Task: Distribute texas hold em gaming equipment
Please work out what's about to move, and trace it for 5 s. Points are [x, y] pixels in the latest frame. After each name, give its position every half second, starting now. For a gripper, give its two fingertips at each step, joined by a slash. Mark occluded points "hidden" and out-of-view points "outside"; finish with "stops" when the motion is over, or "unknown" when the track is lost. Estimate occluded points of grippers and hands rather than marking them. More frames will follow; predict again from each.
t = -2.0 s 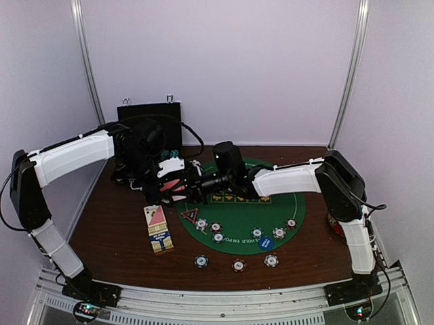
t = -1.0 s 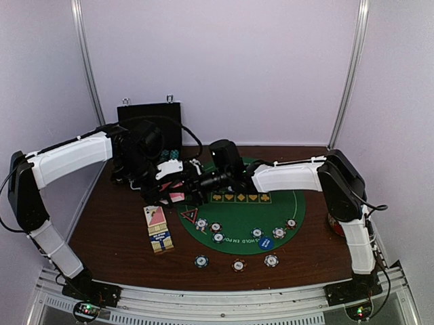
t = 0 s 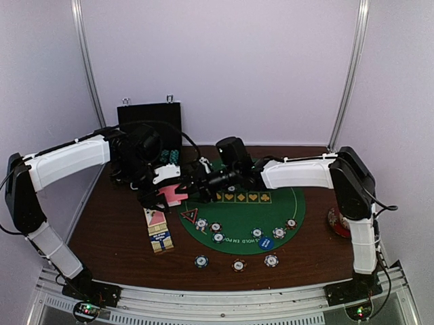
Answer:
deck of red-backed cards: [169, 196] [167, 196] [165, 197] [159, 198] [159, 198] [161, 195] stops
red-backed playing card: [173, 193] [173, 193] [177, 192] [190, 186] [194, 202] stops
robot's left gripper: [167, 195]/[168, 211] [165, 195]/[166, 211] [161, 196]/[162, 211] [155, 196]/[157, 211] [155, 198]/[157, 213] [156, 194]/[158, 209] stops
robot's right gripper: [177, 191]/[181, 198] [180, 191]/[181, 193] [191, 191]/[191, 191] [195, 185]/[195, 185] [197, 195]/[206, 201] [193, 177]/[206, 189] [171, 177]/[179, 192] [162, 185]/[169, 200] [155, 190]/[162, 203] [163, 191]/[170, 201] [172, 188]/[177, 196]

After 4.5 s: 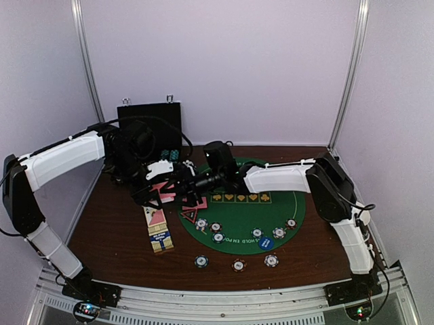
red-backed playing card: [163, 190] [165, 190] [167, 189] [185, 179] [229, 156] [240, 161] [240, 169] [240, 169] [240, 169] hidden hidden
red-backed playing card: hidden hidden hidden hidden [161, 191] [160, 191] [160, 191] [162, 189] [164, 187] stops
robot's left gripper: [159, 193]/[161, 207] [159, 193]/[160, 207] [158, 193]/[160, 207] [157, 191]/[159, 206] [156, 191]/[158, 206] [157, 192]/[159, 206] [156, 192]/[158, 206] [158, 189]/[160, 203] [160, 189]/[163, 203] [163, 187]/[165, 201] [163, 185]/[165, 199]
robot's right gripper: [162, 191]/[169, 202] [172, 189]/[177, 196] [174, 189]/[175, 191] [188, 179]/[188, 179] [243, 151]/[243, 151] [247, 164]/[247, 164] [248, 158]/[259, 165] [211, 177]/[224, 187] [186, 183]/[197, 195] [174, 181]/[183, 194] [164, 185]/[172, 198]

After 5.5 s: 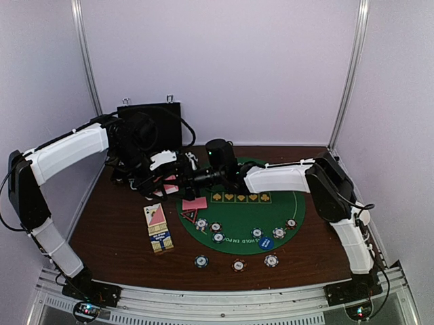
red-backed playing card: [165, 184] [167, 184] [170, 183] [172, 183] [199, 177] [243, 195] [270, 214] [273, 219] stops
robot's right gripper: [159, 182]/[167, 194] [166, 182]/[172, 191] [173, 180]/[177, 187] [176, 180]/[178, 182] [200, 177]/[200, 177] [264, 194]/[264, 194] [275, 211]/[281, 214] [266, 185]/[280, 191] [201, 179]/[212, 191] [175, 177]/[184, 191] [164, 181]/[173, 194]

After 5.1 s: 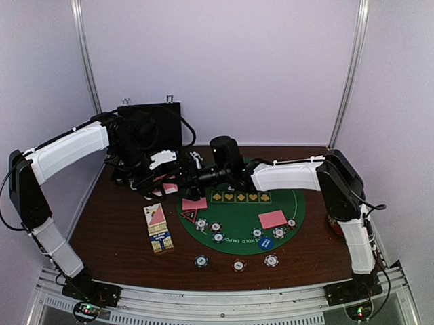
red-backed playing card: [165, 183] [166, 183] [171, 182] [171, 180] [188, 169] [226, 149] [239, 163] [241, 165] [241, 167] hidden hidden
robot's right gripper: [163, 181]/[171, 194] [163, 183]/[170, 194] [173, 180]/[178, 187] [176, 176]/[177, 179] [188, 175]/[188, 175] [239, 143]/[239, 143] [243, 163]/[243, 163] [245, 157]/[251, 161] [247, 144]/[260, 152] [201, 179]/[213, 189] [176, 182]/[185, 194]

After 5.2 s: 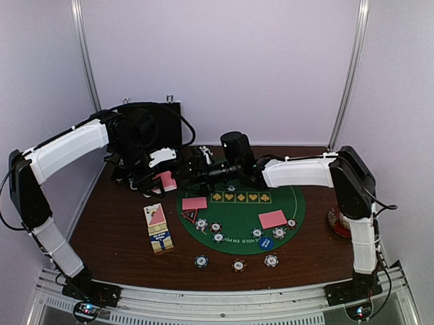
red-backed playing card: [165, 181] [165, 181] [165, 180] [171, 179] [180, 176] [195, 177] [197, 191] [193, 199] stops
robot's right gripper: [172, 177]/[180, 189] [160, 179]/[167, 192] [164, 181]/[170, 191] [173, 178]/[177, 186] [179, 177]/[179, 177] [206, 170]/[206, 170] [200, 192]/[201, 193] [199, 193]/[210, 199] [196, 173]/[208, 184] [176, 174]/[185, 188] [167, 176]/[175, 189]

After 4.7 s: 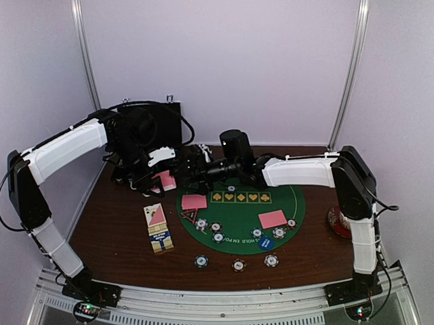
red-backed playing card: [164, 180] [165, 180] [170, 179] [175, 179] [190, 179] [241, 189] [266, 213] [273, 221] stops
robot's right gripper: [170, 174]/[179, 188] [161, 177]/[169, 190] [161, 179]/[167, 191] [173, 176]/[177, 183] [182, 175]/[182, 175] [245, 187]/[245, 187] [272, 213]/[273, 214] [272, 198]/[292, 202] [247, 172]/[265, 185] [193, 188]/[212, 200] [173, 184]/[185, 194]

